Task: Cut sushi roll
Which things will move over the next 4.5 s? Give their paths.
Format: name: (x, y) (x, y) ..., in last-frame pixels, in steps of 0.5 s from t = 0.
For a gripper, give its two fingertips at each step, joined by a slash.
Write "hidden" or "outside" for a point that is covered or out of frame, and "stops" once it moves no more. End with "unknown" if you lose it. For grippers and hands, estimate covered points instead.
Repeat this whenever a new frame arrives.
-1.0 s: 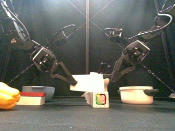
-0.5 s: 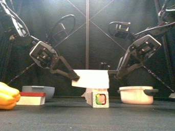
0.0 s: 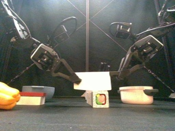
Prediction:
white cleaver with dark handle: (94, 80) (94, 81) (94, 81) (94, 82) (93, 82) (94, 84) (94, 86) (94, 94) (94, 95) (94, 96)
left gripper: (81, 82)/(79, 82) (81, 83)/(79, 83) (81, 83)/(80, 83) (80, 83)/(79, 83) (79, 84)/(78, 84) (80, 85)/(79, 85) (81, 88)/(79, 88) (80, 95)/(78, 95) (80, 96)/(78, 96) (79, 97)/(78, 97)
right gripper: (119, 79)/(116, 78) (119, 80)/(116, 79) (119, 81)/(116, 80) (119, 81)/(116, 80) (118, 80)/(115, 79) (119, 82)/(116, 81) (120, 85)/(117, 84) (120, 92)/(117, 91) (121, 94)/(118, 93) (123, 94)/(119, 93)

